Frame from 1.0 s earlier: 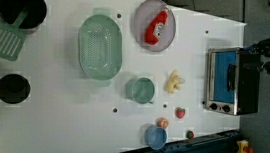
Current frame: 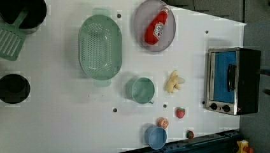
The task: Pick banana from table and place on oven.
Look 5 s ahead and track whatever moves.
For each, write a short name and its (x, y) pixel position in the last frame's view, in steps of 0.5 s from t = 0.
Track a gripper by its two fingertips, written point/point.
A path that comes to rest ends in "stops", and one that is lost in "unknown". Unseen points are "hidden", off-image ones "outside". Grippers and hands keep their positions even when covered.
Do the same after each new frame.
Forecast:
peeled toy banana: (174, 82) (174, 82) (174, 82) (174, 82) (175, 81) (194, 80) (229, 80) (266, 83) (261, 77) (264, 88) (255, 95)
black robot gripper: (257, 71)/(263, 91) (211, 72)/(220, 88) (180, 71)/(190, 84) (171, 77)/(181, 86) (169, 80)/(177, 86) (188, 79)/(195, 82) (221, 77)/(228, 80) (263, 76)/(268, 79) (256, 74)/(262, 76) (260, 84)/(266, 87) (263, 83)/(269, 101)

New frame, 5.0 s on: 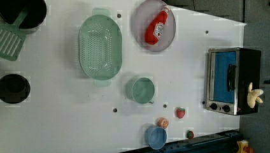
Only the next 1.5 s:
black robot gripper: (264, 82)/(269, 103) (264, 76)/(269, 97) outside outside

